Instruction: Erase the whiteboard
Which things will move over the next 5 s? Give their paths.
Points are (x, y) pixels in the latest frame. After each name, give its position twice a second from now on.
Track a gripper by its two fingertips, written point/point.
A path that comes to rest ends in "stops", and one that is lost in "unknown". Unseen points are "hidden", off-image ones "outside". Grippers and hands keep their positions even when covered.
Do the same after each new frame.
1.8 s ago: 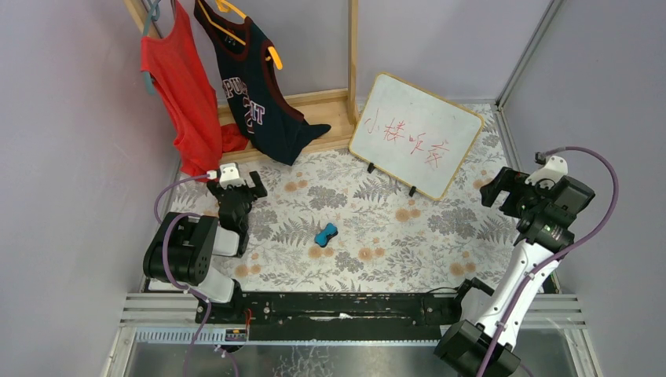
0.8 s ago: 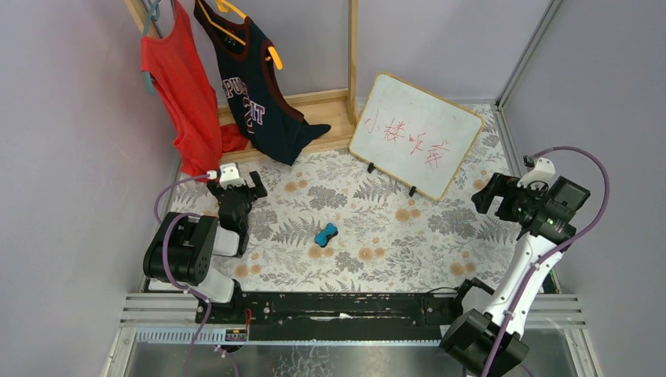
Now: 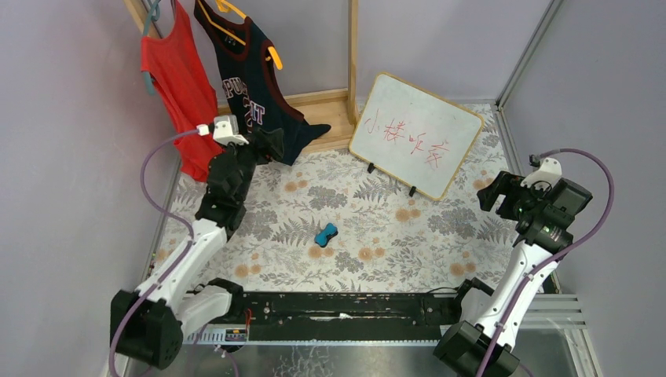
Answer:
blue eraser: (326, 235) (326, 235) (326, 235) (326, 235) hidden (326, 235) (326, 235) (326, 235) (326, 235) (326, 232) (335, 219)
robot's left gripper: (255, 133)/(278, 130) (291, 165)/(291, 165) (314, 205)/(317, 205) (301, 217)/(320, 231) (307, 222)/(322, 239) (314, 223)/(327, 240) (320, 226)/(331, 241) (320, 226)/(330, 238) (321, 228)/(328, 237) (326, 232)/(326, 232) (334, 217)/(334, 217)

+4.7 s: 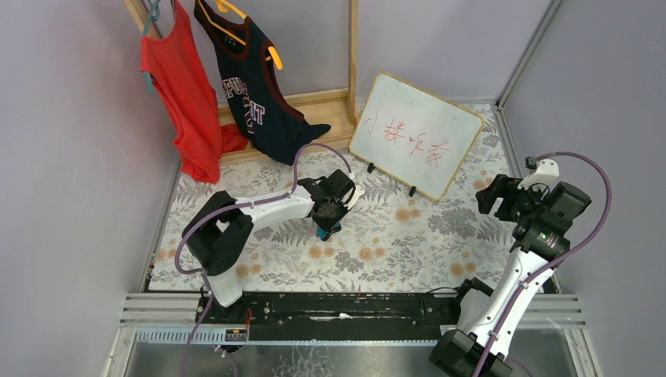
blue eraser: (328, 229) (341, 211) (347, 195) (349, 190) (344, 184) (343, 181) (342, 179) (344, 174) (350, 168) (357, 160) (365, 149)
robot's left gripper: (328, 228)/(329, 228) (339, 208)/(339, 208) (343, 196)/(344, 196) (346, 192)/(347, 192) (341, 184)/(341, 185) (340, 181)/(340, 182) (339, 181)/(340, 181) (341, 175)/(341, 176) (344, 170)/(345, 171) (354, 159)/(354, 159) (363, 149)/(363, 149)
robot's right gripper: (476, 192)/(501, 197) (487, 193)/(513, 199) (504, 161)/(521, 163) (504, 140)/(518, 139) (481, 130)/(493, 127) (480, 126)/(490, 123) (476, 127)/(484, 124) (466, 122)/(473, 120) (464, 120)/(470, 118) (461, 128)/(465, 127) (461, 127)/(462, 127)

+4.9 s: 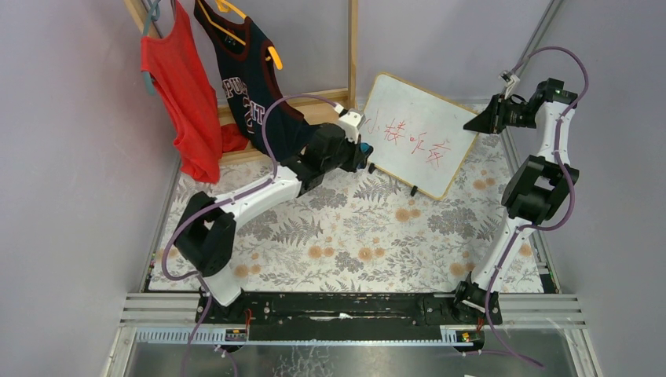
blue eraser: (364, 153) (368, 137) (368, 124) (367, 116) (373, 116) (388, 120) (388, 117) (373, 109) (385, 116) (394, 123) (375, 120)
robot's left gripper: (359, 153)/(360, 154) (369, 138)/(369, 138) (359, 123)/(359, 123) (360, 113)/(360, 113) (366, 116)/(367, 117) (386, 122)/(387, 122) (383, 115)/(383, 115) (362, 107)/(362, 107) (371, 112)/(371, 112) (388, 123)/(389, 123) (367, 120)/(368, 120)

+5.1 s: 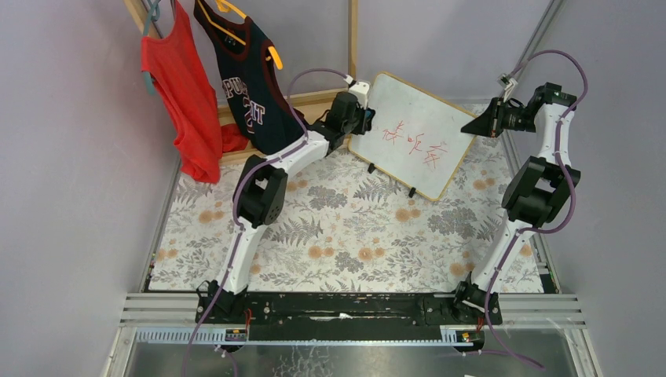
blue eraser: (367, 119) (363, 121) (381, 128) (382, 128) (363, 127) (371, 130) (385, 133) (383, 129) (382, 125) (380, 119) (361, 109)
robot's left gripper: (356, 118)/(357, 118) (356, 121)/(356, 121) (374, 129)/(375, 129) (372, 128)/(373, 128) (349, 127)/(349, 128) (370, 132)/(370, 132) (370, 132)/(371, 132) (347, 131)/(348, 131) (370, 124)/(370, 124) (369, 118)/(369, 118) (351, 110)/(352, 110)

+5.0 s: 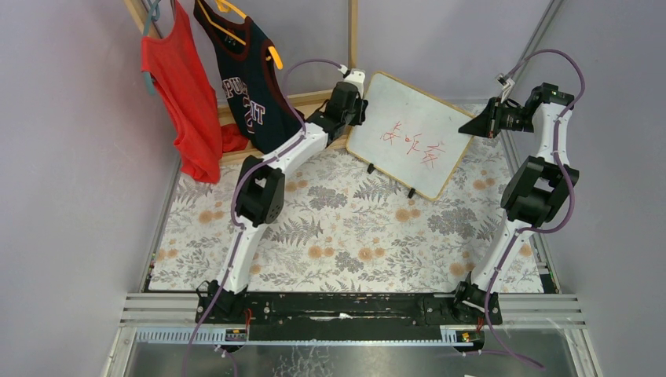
blue eraser: (361, 109) (385, 118) (382, 117) (380, 116) (404, 133) (382, 125) (374, 127) (398, 141) (381, 138) (378, 135) (394, 141)
robot's left gripper: (351, 110)/(351, 110) (373, 116)/(374, 116) (355, 105)/(355, 105) (360, 110)/(360, 110) (396, 133)/(396, 133) (374, 125)/(375, 125) (363, 125)/(363, 125) (393, 143)/(394, 143) (363, 134)/(363, 134) (376, 136)/(376, 136) (384, 140)/(384, 140)

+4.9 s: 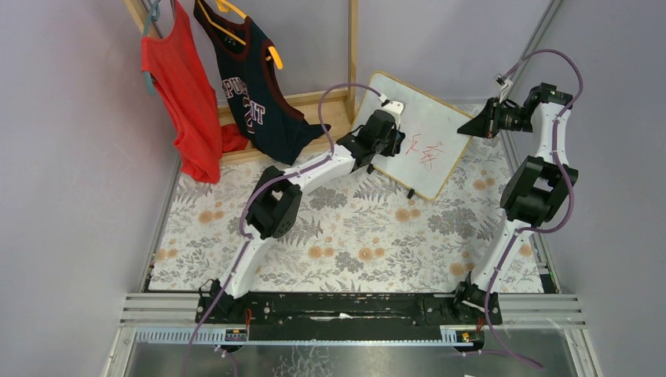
blue eraser: (396, 142) (378, 139) (385, 143) (392, 144) (397, 128) (402, 124) (422, 143) (409, 139) (395, 131) (411, 146) (391, 149)
robot's left gripper: (385, 140)/(386, 140) (365, 137)/(365, 137) (378, 142)/(378, 142) (385, 144)/(385, 144) (392, 125)/(392, 125) (388, 121)/(388, 121) (414, 144)/(415, 144) (392, 134)/(392, 134) (387, 131)/(387, 131) (406, 146)/(406, 146) (380, 148)/(380, 148)

